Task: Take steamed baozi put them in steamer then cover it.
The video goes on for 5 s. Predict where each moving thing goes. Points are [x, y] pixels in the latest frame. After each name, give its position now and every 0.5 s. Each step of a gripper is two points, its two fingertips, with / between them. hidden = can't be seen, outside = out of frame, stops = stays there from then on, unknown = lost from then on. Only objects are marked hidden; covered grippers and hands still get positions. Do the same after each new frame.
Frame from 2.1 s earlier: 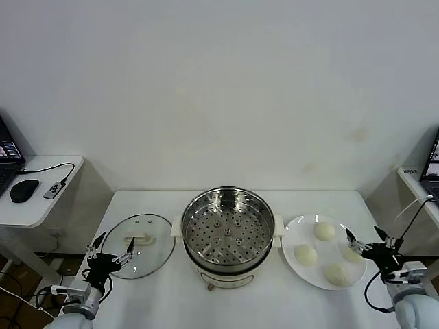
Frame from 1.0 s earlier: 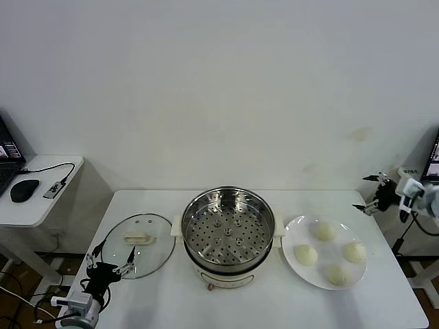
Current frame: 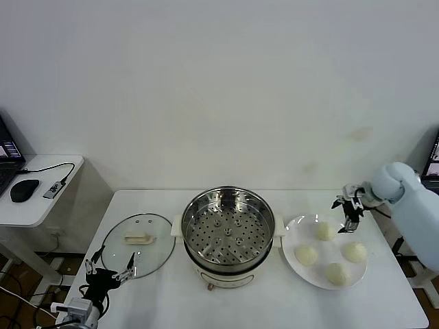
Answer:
white baozi: [325, 231] [325, 231] [325, 231] [325, 231] [325, 230] [323, 221] [298, 189] [261, 171] [241, 181] [232, 192] [226, 202]
robot's left gripper: [107, 245]/[136, 252] [108, 248]/[137, 255] [110, 249]/[139, 256] [110, 250]/[138, 257] [110, 251]/[139, 257] [112, 249]/[140, 256] [107, 251]/[136, 257] [101, 252]/[131, 258] [104, 256]/[133, 262] [105, 260]/[134, 265] [104, 262]/[133, 267]
robot's right gripper: [329, 213]/[334, 236] [324, 217]/[328, 239] [323, 219]/[326, 241] [323, 220]/[327, 242] [324, 223]/[326, 238] [320, 207]/[322, 222] [280, 166]/[284, 182] [243, 169]/[254, 183] [226, 184]/[243, 192] [219, 196]/[237, 200] [215, 207]/[233, 210]

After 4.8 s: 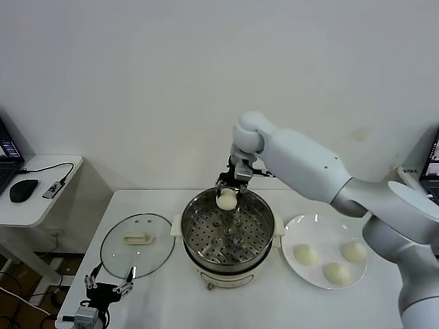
white baozi: [227, 199] [226, 206] stops
robot's right gripper: [216, 205]/[233, 208] [216, 209]/[233, 212] [211, 204]/[235, 212] [231, 182]/[253, 199] [291, 178]/[301, 203] [316, 208]/[324, 234] [316, 228]/[322, 253] [309, 239]/[316, 263] [303, 241]/[309, 265] [302, 244]/[309, 267] [303, 247]/[308, 266]

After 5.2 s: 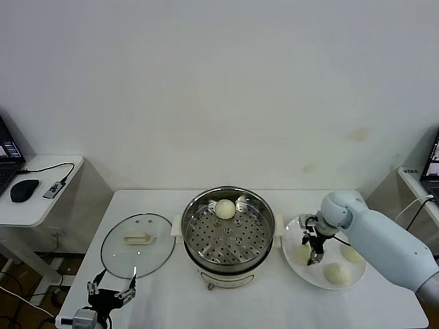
white baozi: [306, 254] [311, 244] [303, 204] [261, 196] [238, 208] [216, 220] [206, 227] [204, 230] stops
robot's left gripper: [108, 268]/[137, 273] [108, 264]/[138, 269] [104, 257]/[134, 262] [100, 256]/[131, 260] [97, 255]/[129, 259] [99, 256]/[129, 260] [98, 257]/[129, 260] [99, 257]/[130, 261] [102, 259]/[132, 262] [103, 261]/[133, 265] [104, 263]/[134, 267]
robot's right gripper: [303, 247]/[308, 265] [311, 228]/[315, 246] [290, 192]/[295, 211] [249, 192]/[254, 211] [220, 212]/[225, 230] [206, 219]/[210, 237] [201, 220]/[205, 241] [205, 207]/[211, 231] [252, 190]/[260, 215] [302, 210]/[311, 236] [316, 233]/[328, 258]

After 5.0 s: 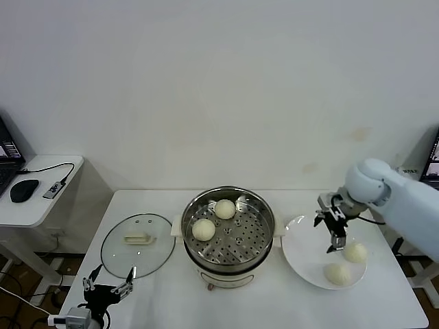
white baozi: [338, 273] [338, 273] [338, 273] [338, 273] [338, 273] [337, 273] [336, 270] [312, 231] [269, 198] [238, 203] [230, 224]
robot's right gripper: [316, 233]/[328, 258] [323, 245]/[335, 270] [329, 251]/[341, 276] [331, 259]/[342, 284] [331, 262]/[342, 287] [332, 265]/[341, 285] [332, 259]/[339, 277] [302, 216]/[310, 233] [252, 188]/[267, 202] [227, 207]/[247, 213] [218, 232]/[239, 233]

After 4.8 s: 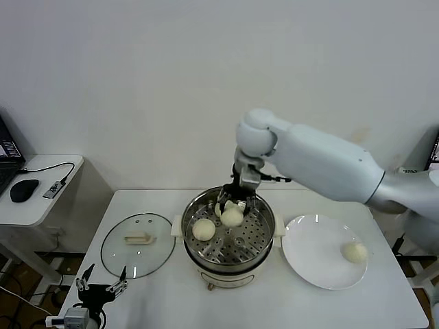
white baozi: [232, 215] [227, 238] [224, 249] [226, 252] [222, 251] stops
robot's left gripper: [96, 263]/[127, 265] [96, 263]/[127, 265] [97, 263]/[127, 265] [98, 262]/[129, 265] [99, 262]/[130, 265] [102, 262]/[133, 265] [107, 261]/[137, 264] [111, 259]/[141, 263] [108, 262]/[138, 265] stops
robot's right gripper: [221, 222]/[242, 224] [216, 245]/[236, 244] [213, 257]/[234, 255] [215, 257]/[235, 255] [208, 245]/[237, 245] [230, 205]/[257, 220] [291, 186]/[304, 211] [336, 203]/[342, 229] [348, 219]/[354, 244] [349, 232]/[356, 256] [349, 237]/[357, 260]

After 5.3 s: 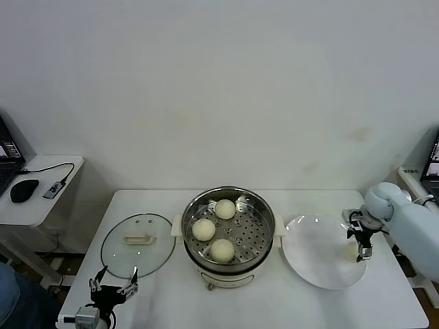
white baozi: [355, 252] [355, 252] [354, 248] [334, 228] [300, 200] [269, 196] [250, 210] [249, 221] [249, 226] stops
robot's left gripper: [109, 264]/[139, 268] [109, 265]/[139, 268] [110, 265]/[139, 269] [110, 263]/[139, 266] [105, 257]/[135, 259] [103, 253]/[133, 255] [102, 253]/[132, 254] [104, 254]/[134, 256] [105, 254]/[135, 256] [106, 252]/[136, 253] [103, 242]/[134, 243]
robot's right gripper: [348, 240]/[356, 263] [350, 242]/[358, 265] [351, 243]/[356, 259] [336, 222]/[340, 238] [295, 191]/[298, 208] [260, 191]/[264, 208] [245, 207]/[250, 223] [245, 216]/[249, 232] [246, 211]/[252, 234] [253, 180]/[254, 206] [295, 143]/[278, 167]

